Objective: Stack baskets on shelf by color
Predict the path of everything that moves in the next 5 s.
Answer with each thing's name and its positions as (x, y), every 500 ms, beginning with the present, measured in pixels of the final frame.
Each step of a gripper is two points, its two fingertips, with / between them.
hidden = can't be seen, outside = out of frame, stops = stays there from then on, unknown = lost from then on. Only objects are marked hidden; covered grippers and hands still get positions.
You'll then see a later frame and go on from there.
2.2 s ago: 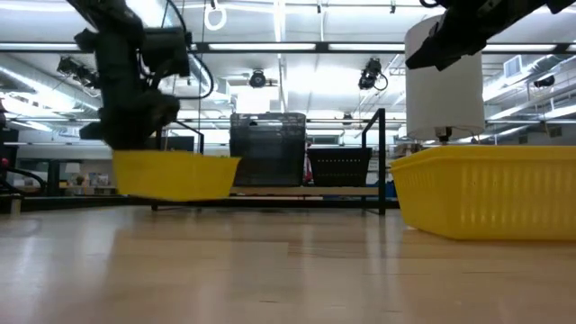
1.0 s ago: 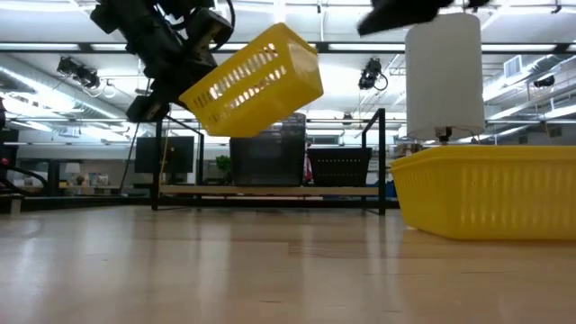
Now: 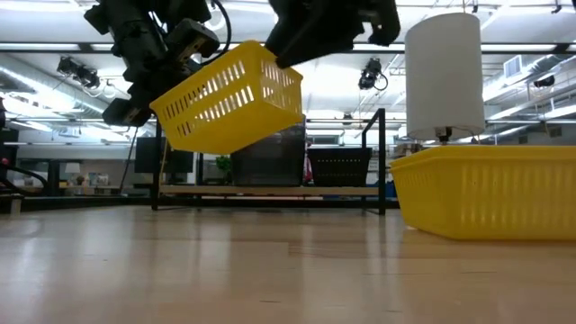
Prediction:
yellow slotted plastic basket: (229, 98) (236, 107) (261, 108) (360, 84) (459, 59) (489, 81) (501, 115) (502, 136) (485, 139) (468, 141) (477, 153)
yellow slotted plastic basket: (500, 192) (500, 192) (500, 192) (500, 192) (500, 192) (499, 192) (498, 193) (496, 193) (492, 192) (489, 192) (487, 192)
robot's left gripper: (187, 134)/(187, 134) (190, 135)/(191, 133) (204, 131)/(218, 114) (211, 120)/(222, 93) (234, 103)/(241, 79) (249, 87)/(255, 62) (250, 85)/(256, 60) (250, 86)/(256, 60) (247, 88)/(253, 63) (246, 89)/(252, 64) (241, 94)/(248, 70)
robot's right gripper: (279, 61)/(262, 56) (270, 98)/(266, 96) (282, 110)/(281, 109) (364, 96)/(362, 96) (503, 30)/(501, 31) outside outside (546, 66)/(540, 66) (549, 130)/(534, 131) (555, 133)/(541, 135) (556, 126)/(543, 127)

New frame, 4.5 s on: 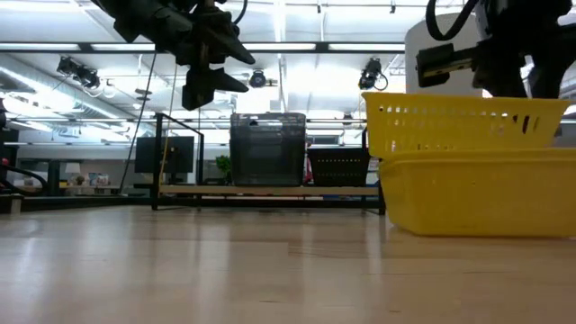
yellow slotted plastic basket: (468, 141) (477, 153) (484, 163) (484, 163) (485, 171) (486, 183) (486, 183) (486, 183) (486, 183) (483, 182) (477, 181)
yellow slotted plastic basket: (489, 192) (487, 192) (486, 192) (486, 192) (486, 192) (486, 192) (486, 192) (486, 192) (486, 192) (483, 191) (477, 190)
robot's left gripper: (246, 89)/(252, 64) (241, 94)/(248, 70) (241, 94)/(248, 70) (242, 95)/(250, 71) (240, 95)/(248, 70) (243, 100)/(251, 79) (269, 106)/(274, 79) (326, 89)/(325, 68) (368, 106)/(364, 99) (386, 115)/(360, 130) (396, 167)/(364, 185)
robot's right gripper: (555, 133)/(541, 135) (556, 126)/(543, 127) (558, 117)/(532, 118) (471, 88)/(447, 87) (430, 127)/(417, 125) (439, 117)/(427, 120) (444, 93)/(433, 98) (406, 32)/(401, 38) (423, 22)/(418, 30) (443, 17)/(437, 27) (446, 18)/(439, 28)

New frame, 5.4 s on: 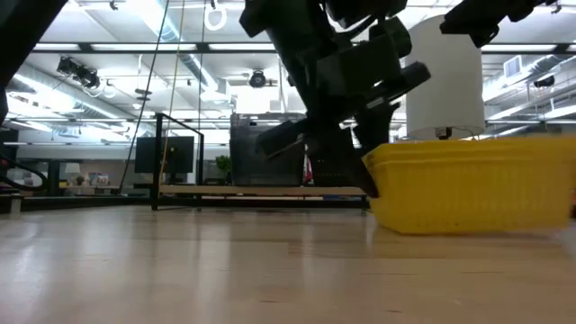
yellow slotted plastic basket: (472, 180) (332, 143) (231, 150) (172, 154) (164, 137) (173, 149) (184, 160) (192, 162) (196, 162) stops
yellow slotted plastic basket: (472, 189) (331, 151) (229, 156) (171, 159) (163, 142) (172, 153) (184, 163) (192, 164) (196, 165) stops
robot's left gripper: (384, 181)/(371, 189) (298, 149)/(296, 149) (195, 127)/(193, 126) (157, 132)/(155, 132) (140, 135)/(139, 136) (154, 154)/(153, 154) (175, 158)/(174, 159) (187, 158)/(185, 161) (193, 152)/(192, 158) (199, 125)/(198, 129) (224, 98)/(225, 96)
robot's right gripper: (445, 20)/(438, 30) (439, 5)/(435, 15) (438, 6)/(434, 16) (437, 9)/(432, 18) (437, 9)/(432, 18) (437, 9)/(432, 18) (437, 9)/(432, 18) (437, 9)/(432, 18) (436, 10)/(431, 19) (434, 40)/(431, 45) (450, 36)/(448, 38)

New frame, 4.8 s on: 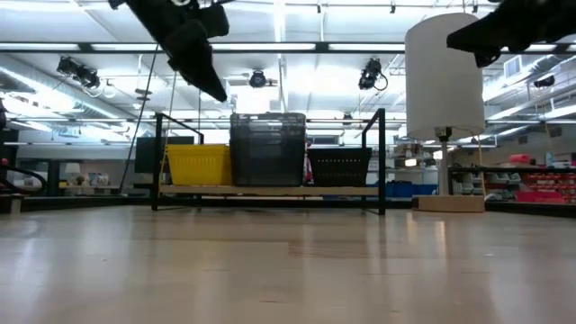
robot's left gripper: (222, 98)/(223, 97) (217, 90)/(218, 86) (199, 71)/(199, 64) (179, 65)/(177, 56) (171, 52)/(167, 45) (166, 91)/(164, 86) stops
robot's right gripper: (446, 40)/(443, 43) (454, 27)/(454, 28) (454, 13)/(453, 14) (461, 4)/(460, 5) (464, 14)/(464, 14) (466, 9)/(464, 12) stops

